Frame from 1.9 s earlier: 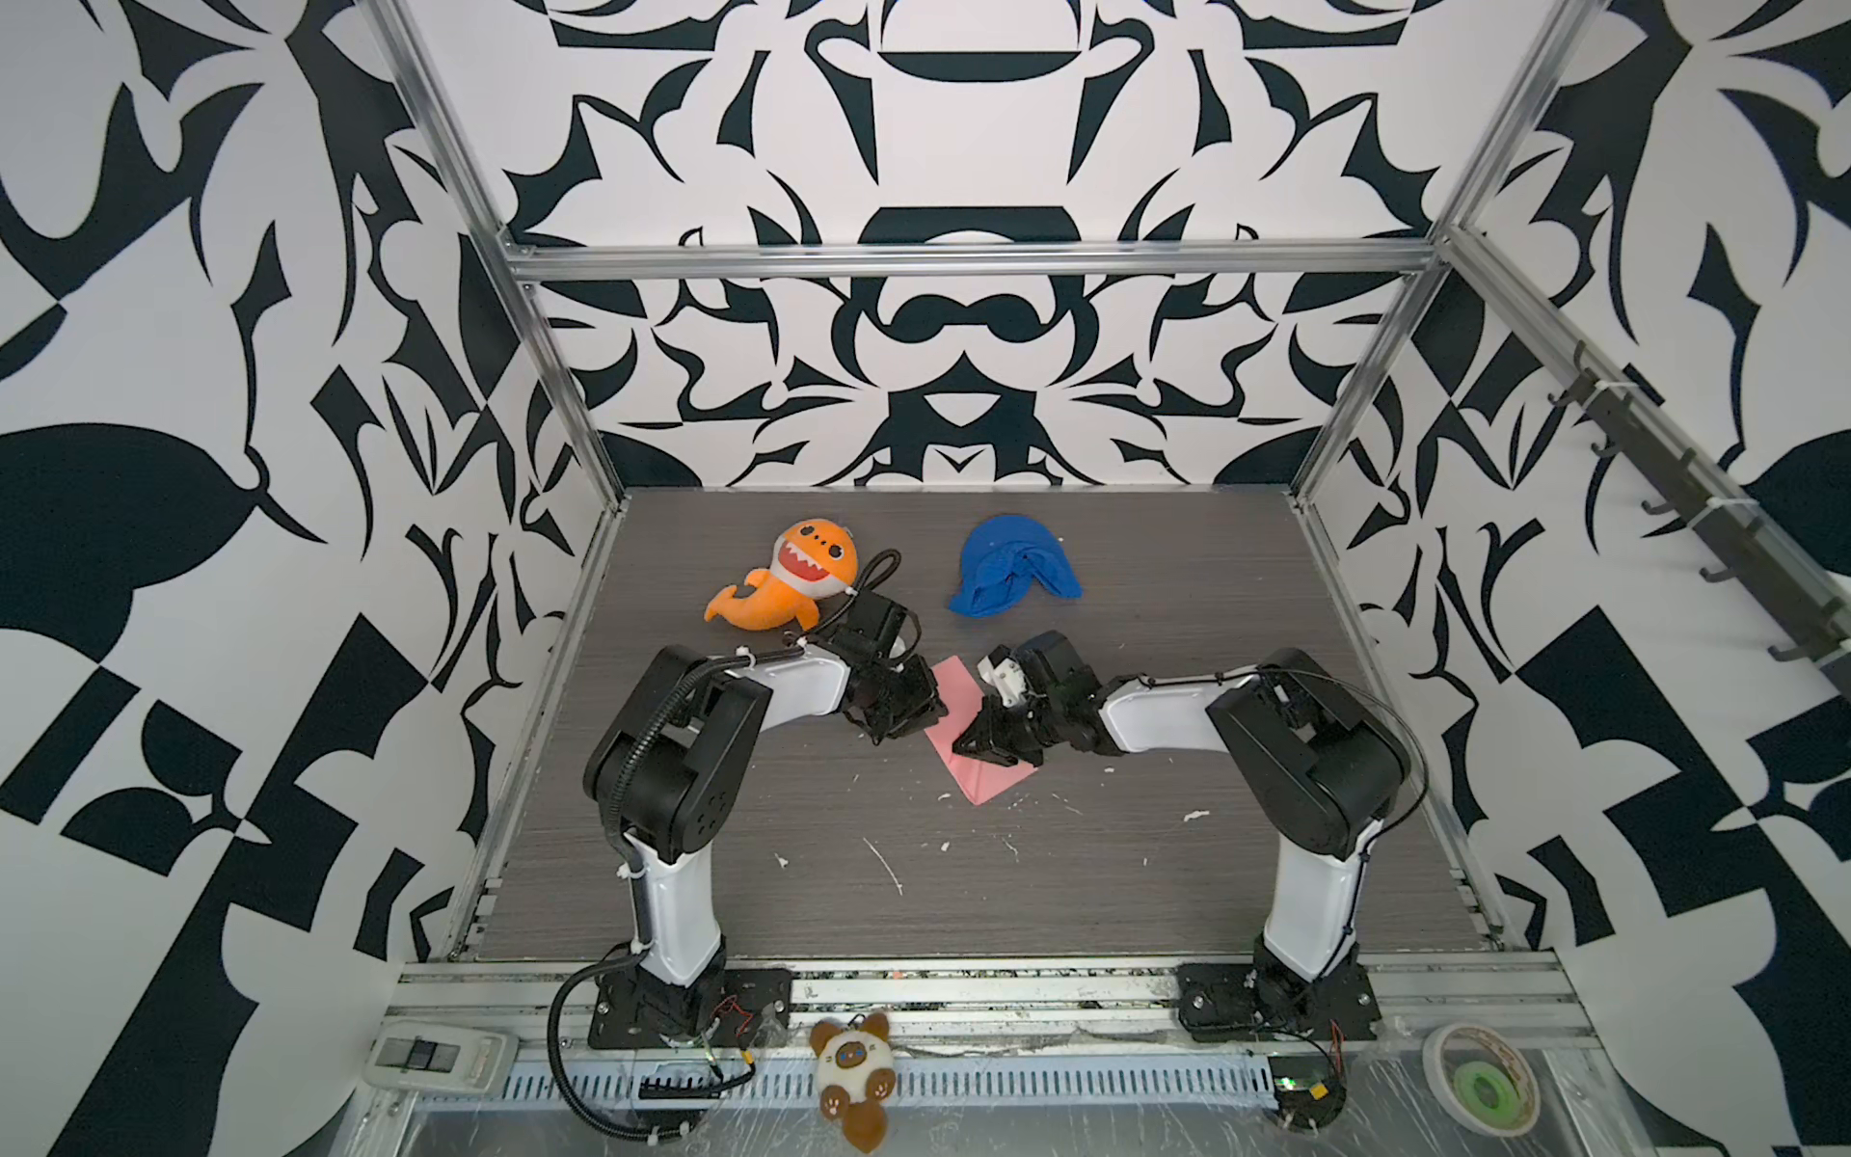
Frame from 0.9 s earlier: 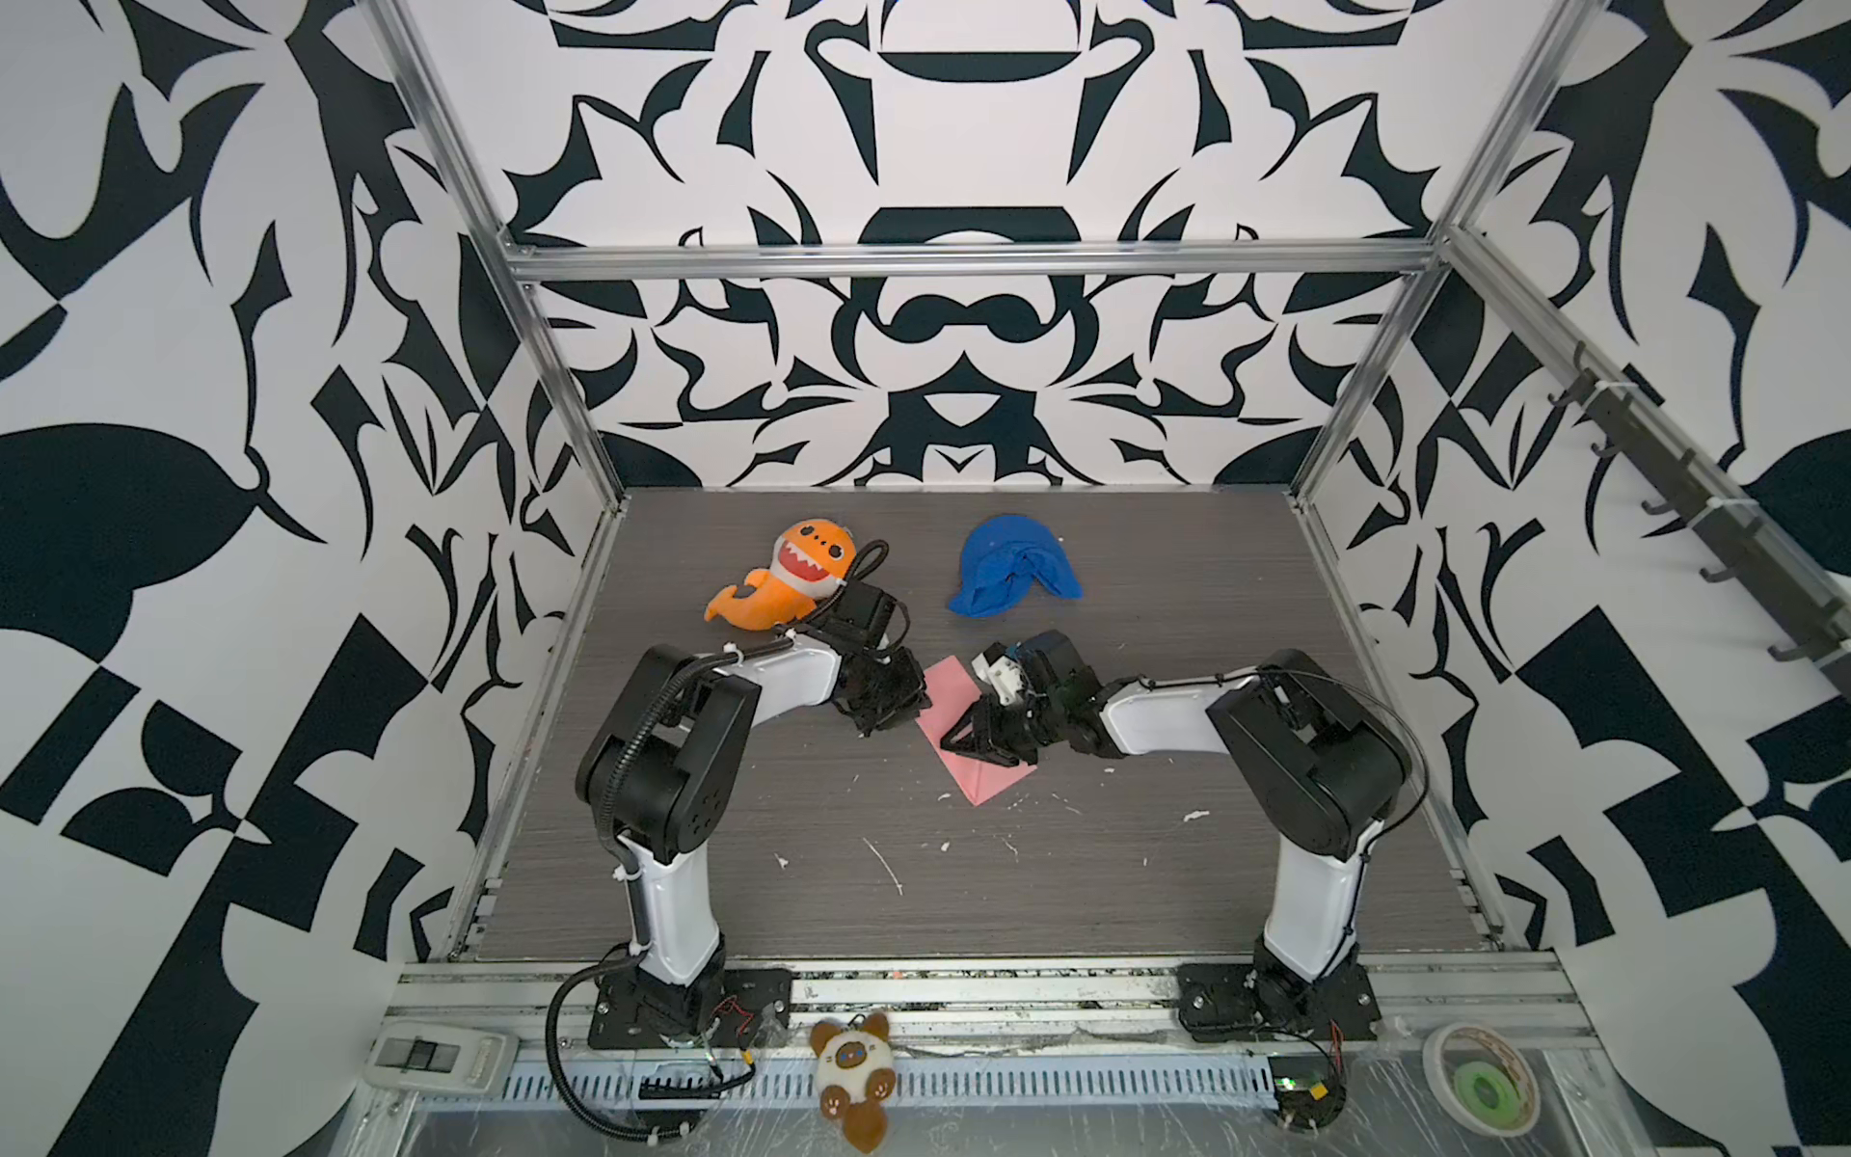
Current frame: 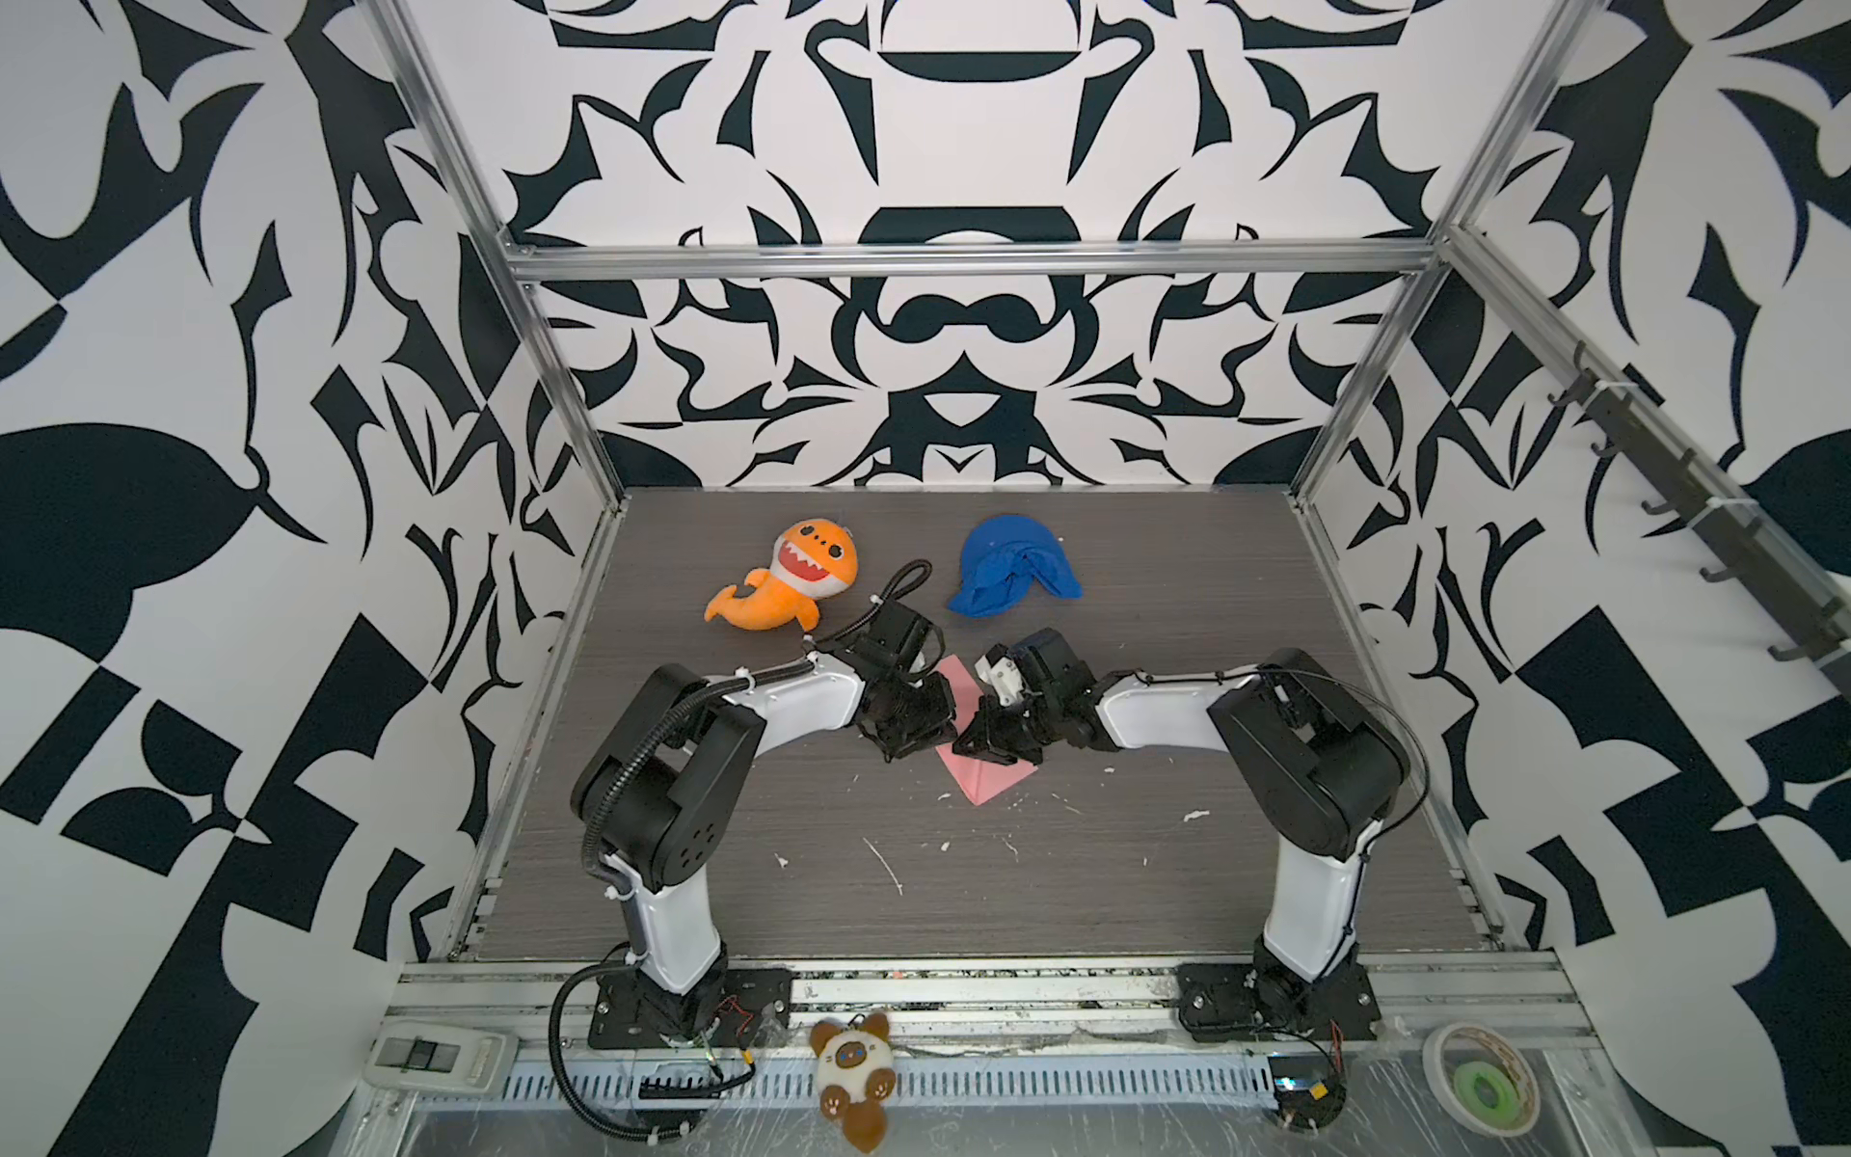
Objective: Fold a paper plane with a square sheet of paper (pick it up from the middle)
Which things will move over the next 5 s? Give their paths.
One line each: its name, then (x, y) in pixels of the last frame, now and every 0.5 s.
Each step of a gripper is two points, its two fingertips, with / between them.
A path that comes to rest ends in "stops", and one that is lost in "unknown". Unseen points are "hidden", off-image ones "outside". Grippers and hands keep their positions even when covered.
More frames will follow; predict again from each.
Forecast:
robot's left gripper: (954, 734)/(954, 734) (943, 747)/(944, 747) (943, 747)/(943, 747) (942, 747)/(943, 747) (942, 747)/(943, 747) (942, 746)/(942, 746) (940, 742)/(940, 742) (970, 731)/(970, 731) (981, 777)/(981, 777) stops
robot's right gripper: (957, 749)/(958, 749) (958, 749)/(958, 749) (961, 761)/(962, 761) (971, 784)/(972, 784) (969, 754)/(973, 756) (971, 747)/(975, 748) (975, 749)/(978, 750) (980, 747)/(982, 748) (981, 748)/(982, 749) (981, 747)/(982, 748) (1002, 727)/(1002, 727)

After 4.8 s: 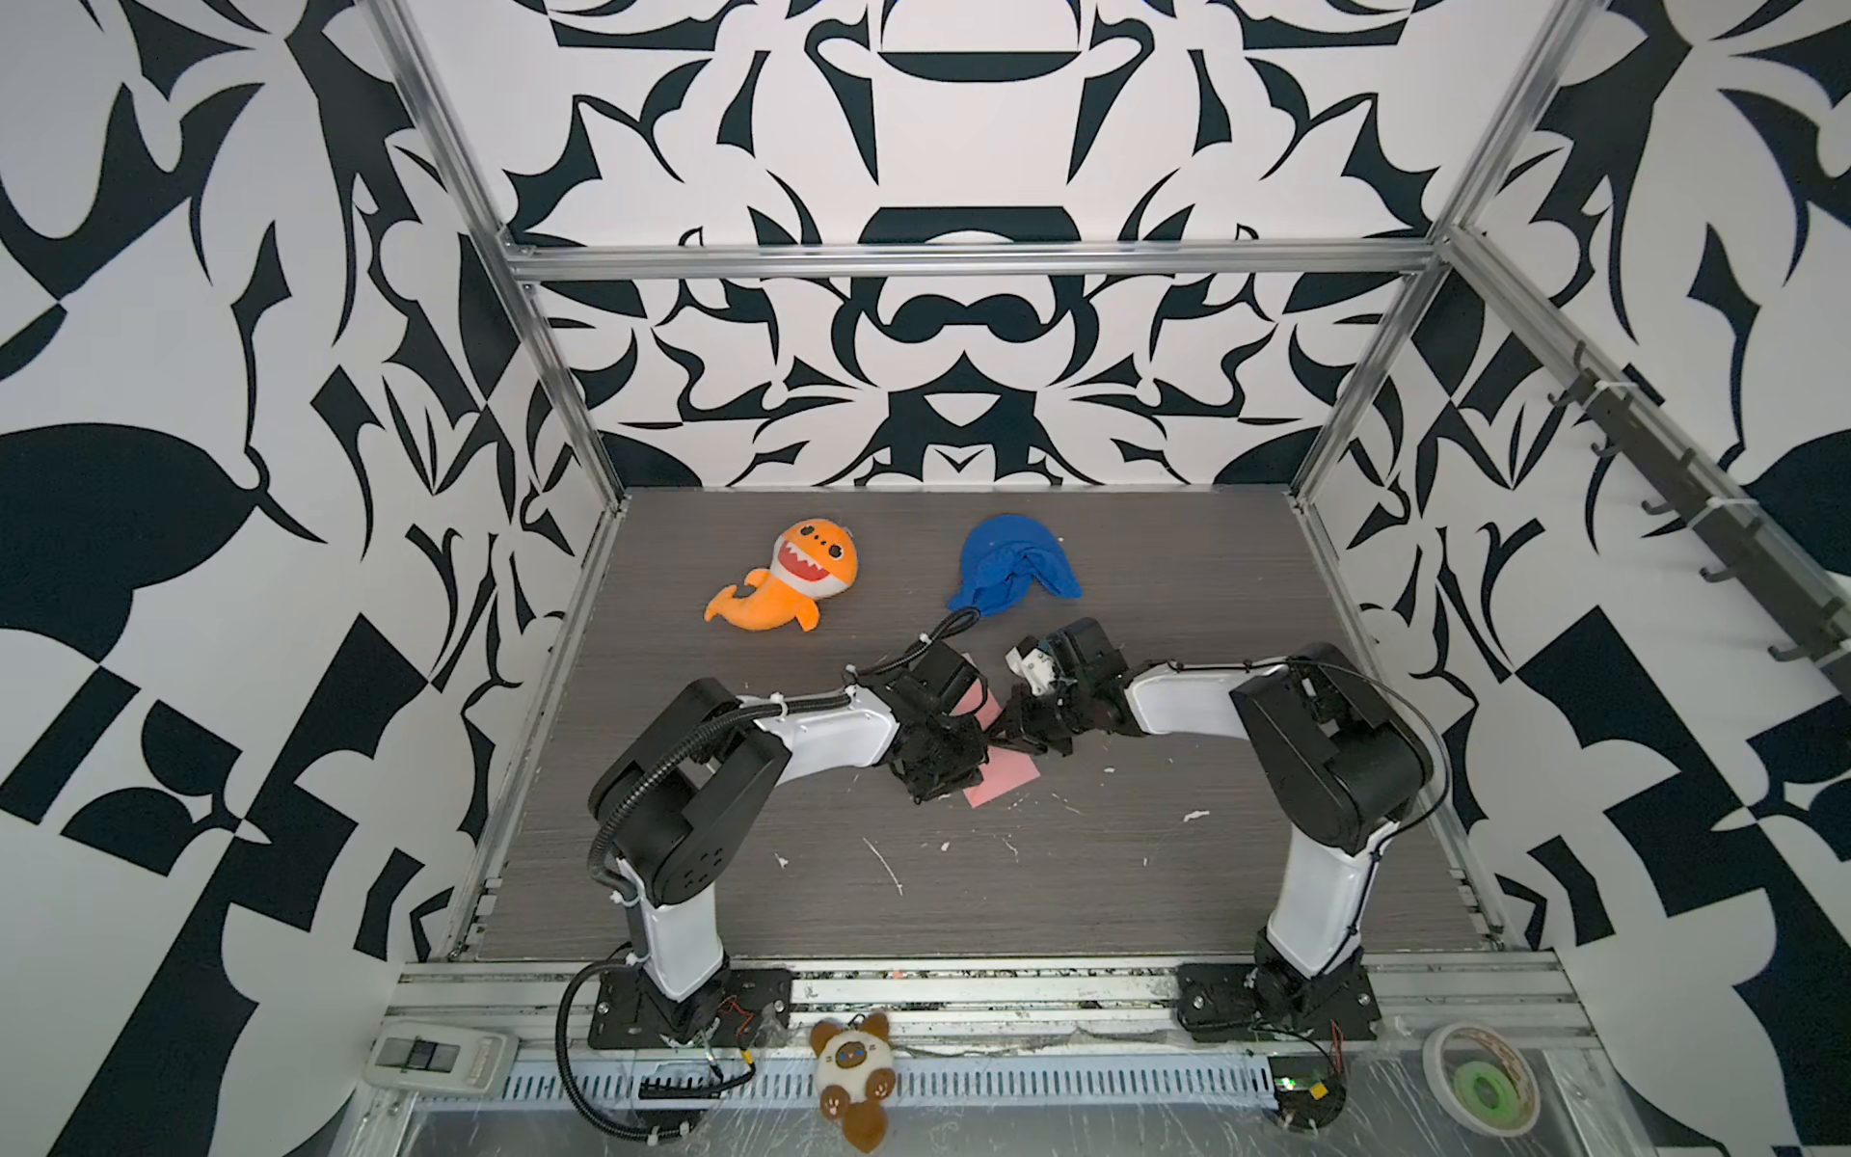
robot's left gripper: (979, 782)/(979, 782) (976, 785)/(976, 785) (959, 787)/(959, 787) (947, 789)/(947, 789) (945, 789)/(945, 789) (953, 777)/(954, 777) (975, 762)/(976, 762) (968, 771)/(968, 771) (944, 800)/(949, 798) (941, 812)/(944, 811) (955, 774)/(955, 774)
robot's right gripper: (986, 739)/(986, 739) (1025, 704)/(1025, 704) (983, 737)/(983, 737) (1016, 714)/(1016, 714) (978, 739)/(978, 739) stops

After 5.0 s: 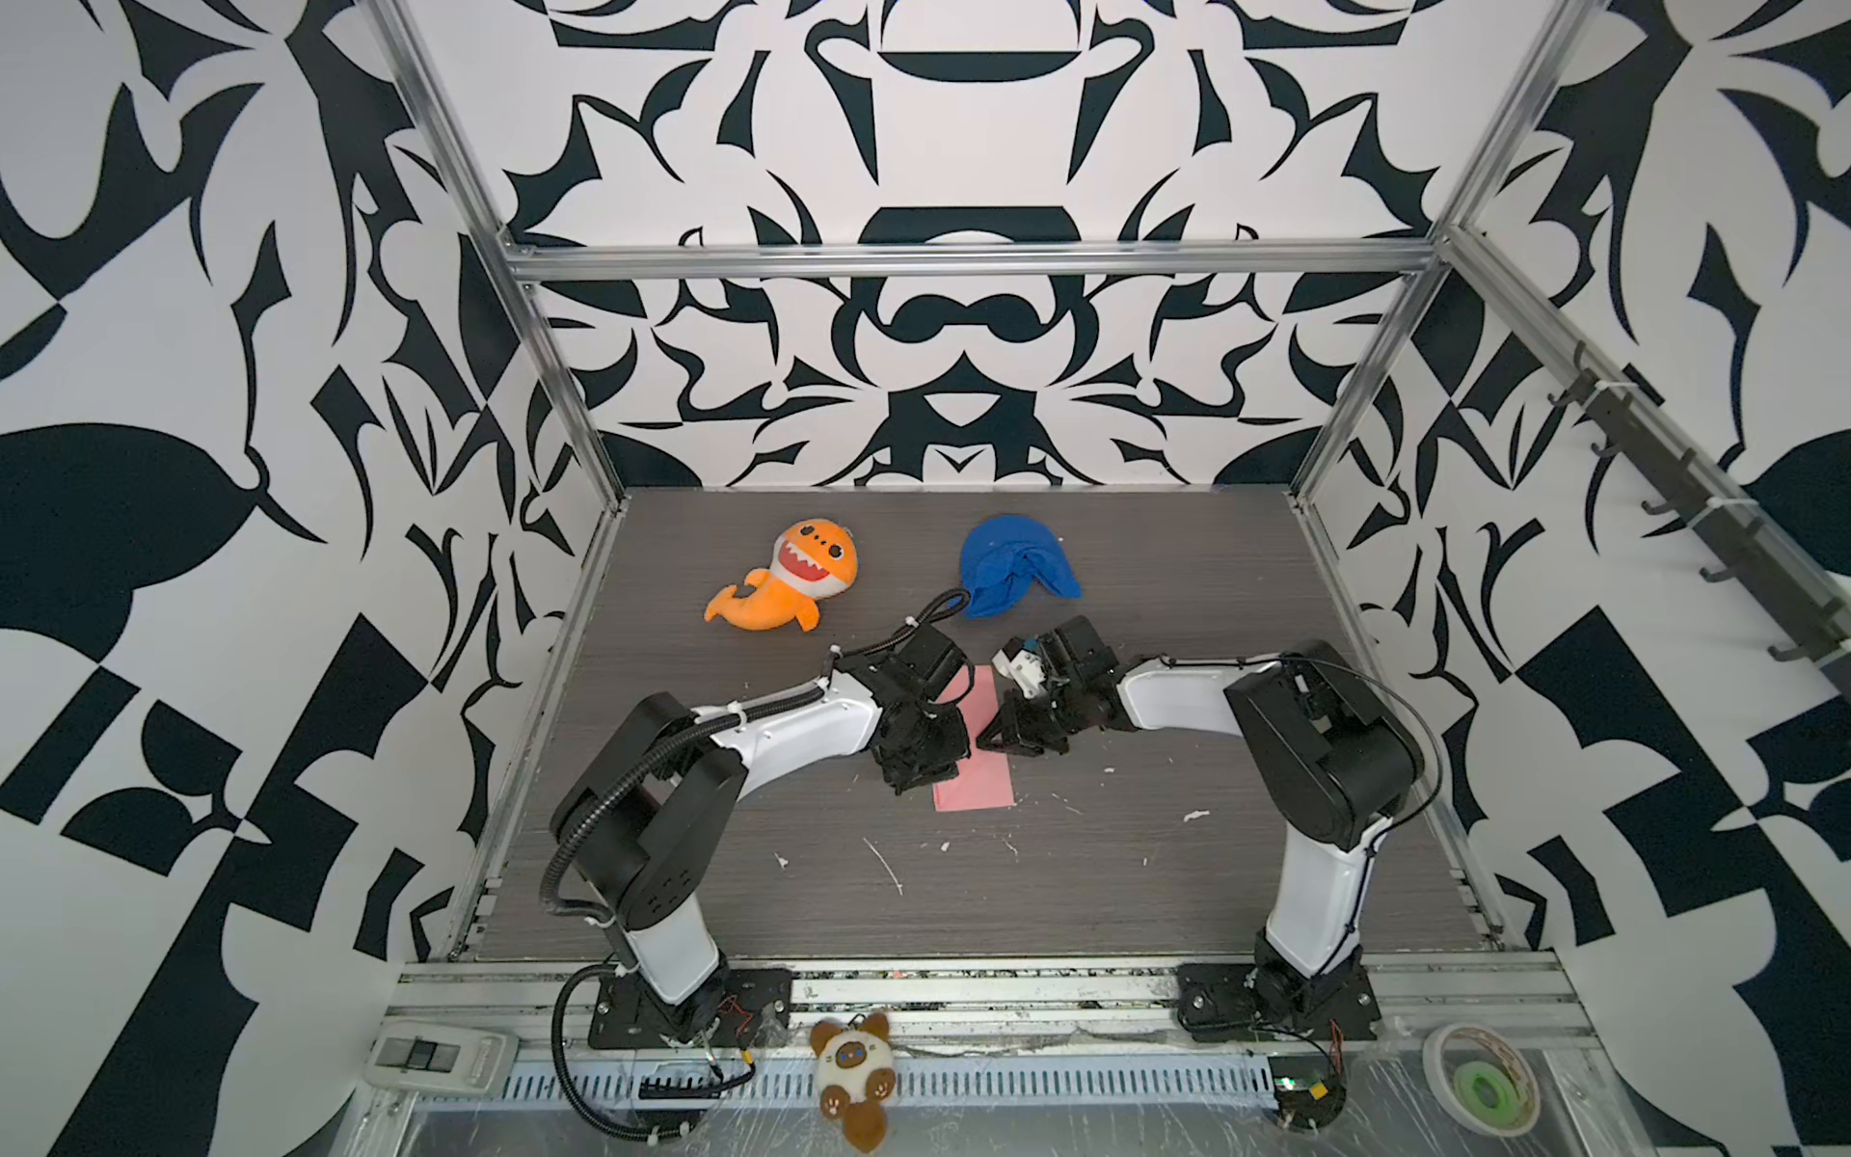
pink folded paper: (969, 738) (969, 738) (969, 738) (969, 735) (973, 733) (977, 732) (980, 732) (978, 732) (980, 732) (971, 688) (961, 645)
robot's left gripper: (955, 774)/(955, 774) (957, 788)/(957, 788) (945, 810)/(945, 810) (931, 751)/(935, 750) (949, 728)/(955, 726) (965, 711)/(978, 707) (962, 748)/(965, 748) (957, 753)/(957, 753) (957, 753)/(957, 753) (953, 752)/(957, 750) (895, 701)/(932, 670)
robot's right gripper: (981, 747)/(981, 747) (981, 748)/(981, 748) (981, 748)/(981, 748) (979, 734)/(985, 736) (1000, 725)/(1018, 733) (998, 720)/(1017, 730) (995, 722)/(1014, 733) (985, 726)/(999, 736) (987, 727)/(996, 734) (983, 733)/(985, 734) (981, 661)/(981, 661)

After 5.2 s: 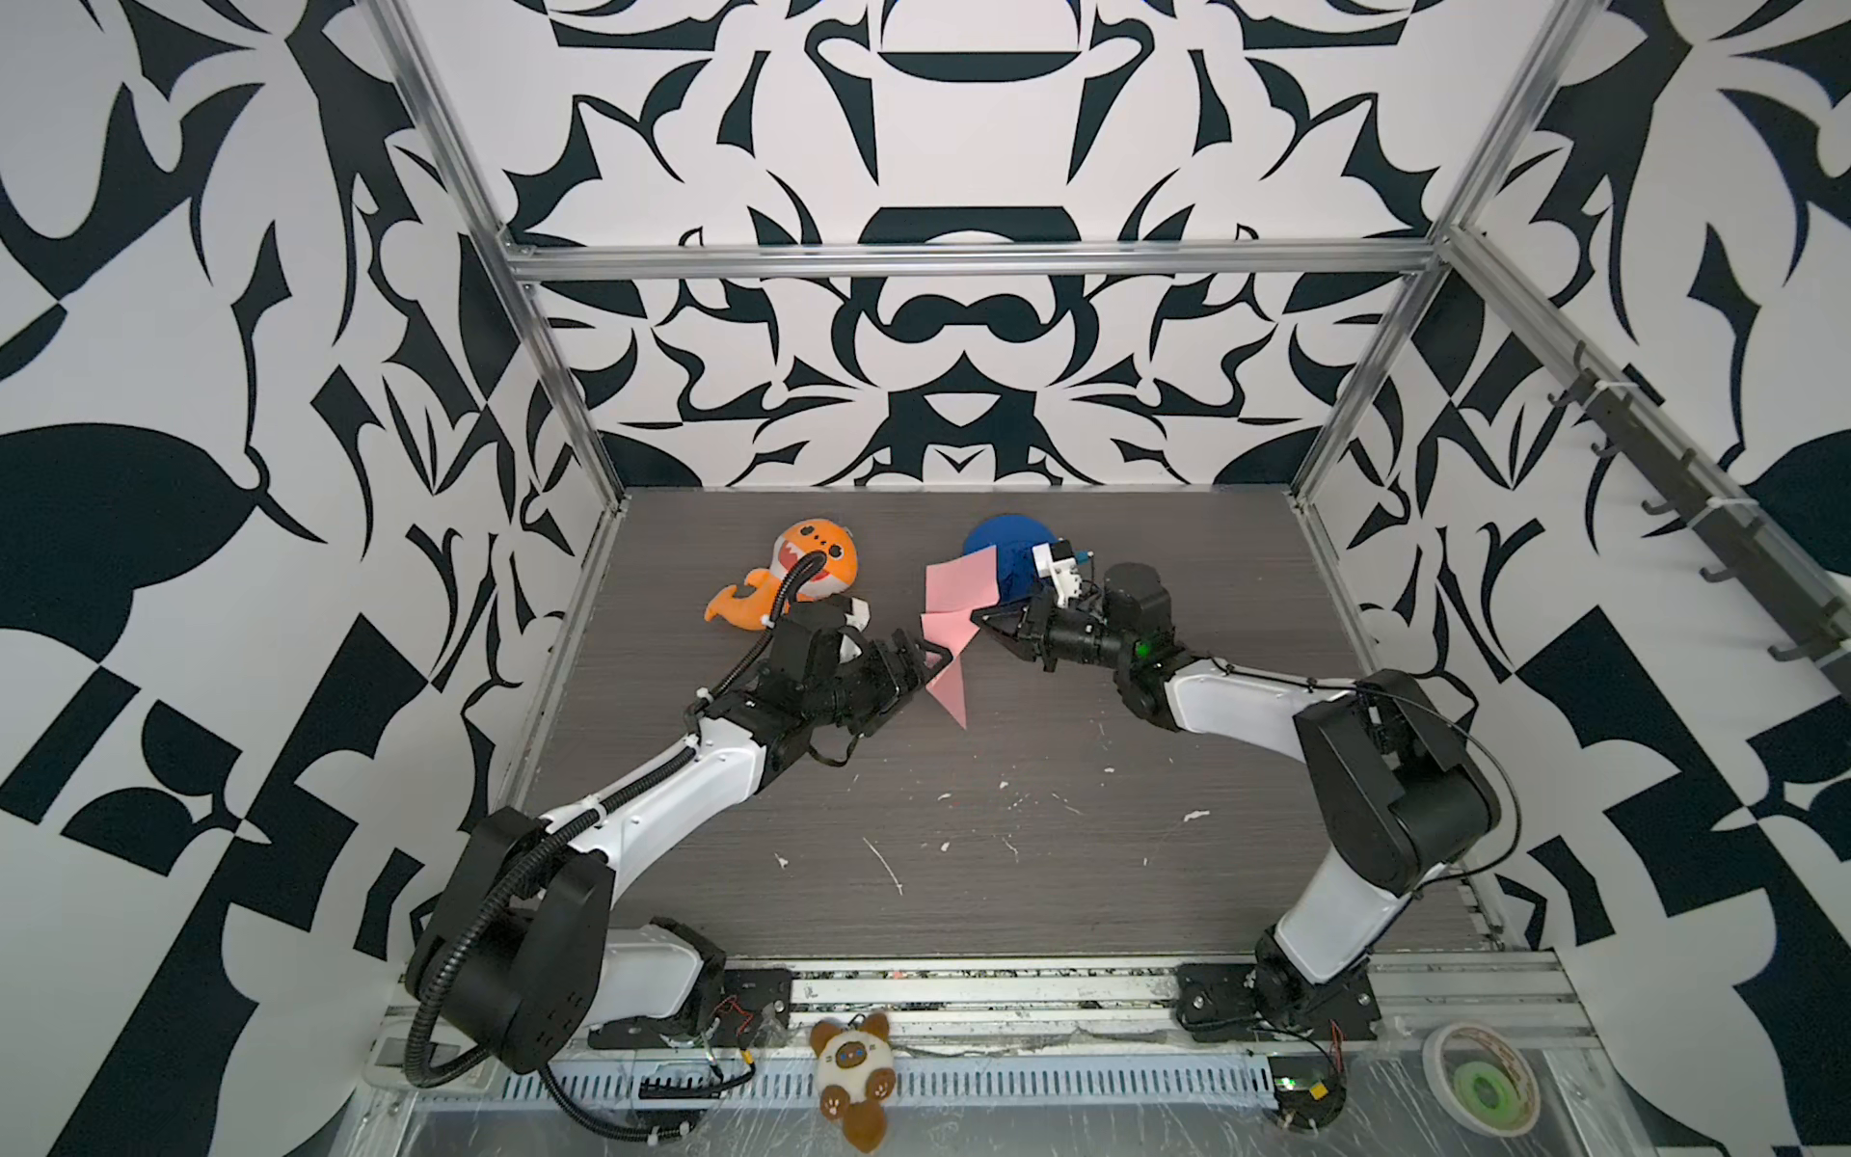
pink folded paper: (957, 628) (950, 610) (946, 609) (876, 645) (818, 689) (858, 701) (856, 694) (857, 695) (878, 708) (908, 723) (915, 721)
robot's left gripper: (912, 692)/(949, 656) (931, 645)/(945, 628) (938, 634)/(939, 633) (877, 652)/(879, 651) (817, 689)/(820, 690) (880, 709)/(912, 710) (801, 719)/(850, 685) (793, 746)/(838, 695) (807, 745)/(847, 697) (860, 763)/(883, 739) (886, 754)/(897, 741)
robot's right gripper: (971, 618)/(971, 618) (966, 602)/(966, 602) (965, 605)/(965, 605) (999, 631)/(1010, 642) (1039, 653)/(1056, 661) (1044, 665)/(1063, 673) (920, 711)/(943, 711) (863, 712)/(881, 711) (875, 722)/(892, 721) (930, 742)/(944, 743) (930, 743)/(943, 745)

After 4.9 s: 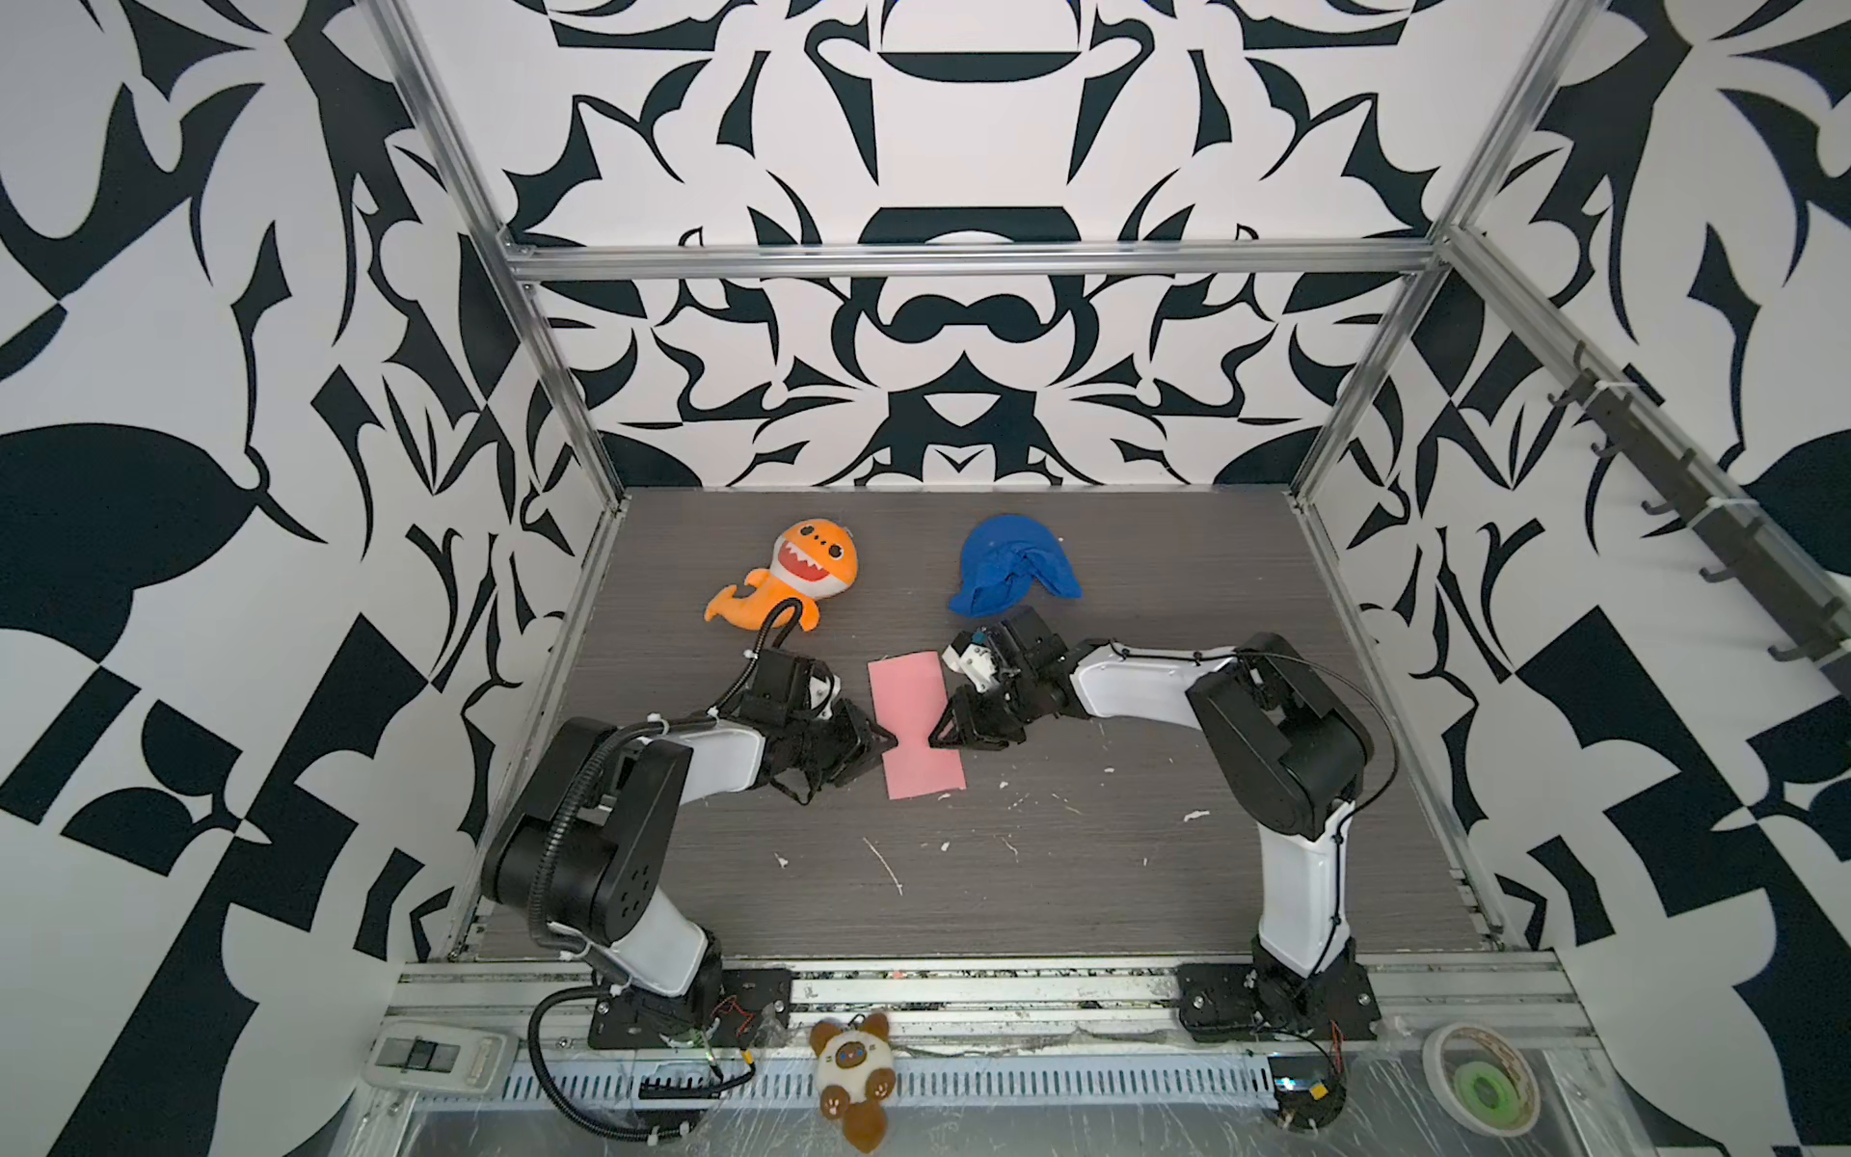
pink folded paper: (914, 723) (917, 714) (917, 712) (914, 712) (914, 712) (899, 717) (892, 737) (897, 753) stops
robot's left gripper: (882, 757)/(896, 742) (895, 736)/(897, 733) (895, 729)/(895, 729) (895, 729)/(895, 729) (895, 730)/(895, 730) (859, 713)/(873, 695) (880, 705)/(887, 699) (883, 721)/(885, 720) stops
robot's right gripper: (930, 743)/(943, 745) (931, 735)/(944, 736) (924, 741)/(946, 719) (906, 778)/(922, 746) (908, 768)/(915, 754) (904, 767)/(904, 767) stops

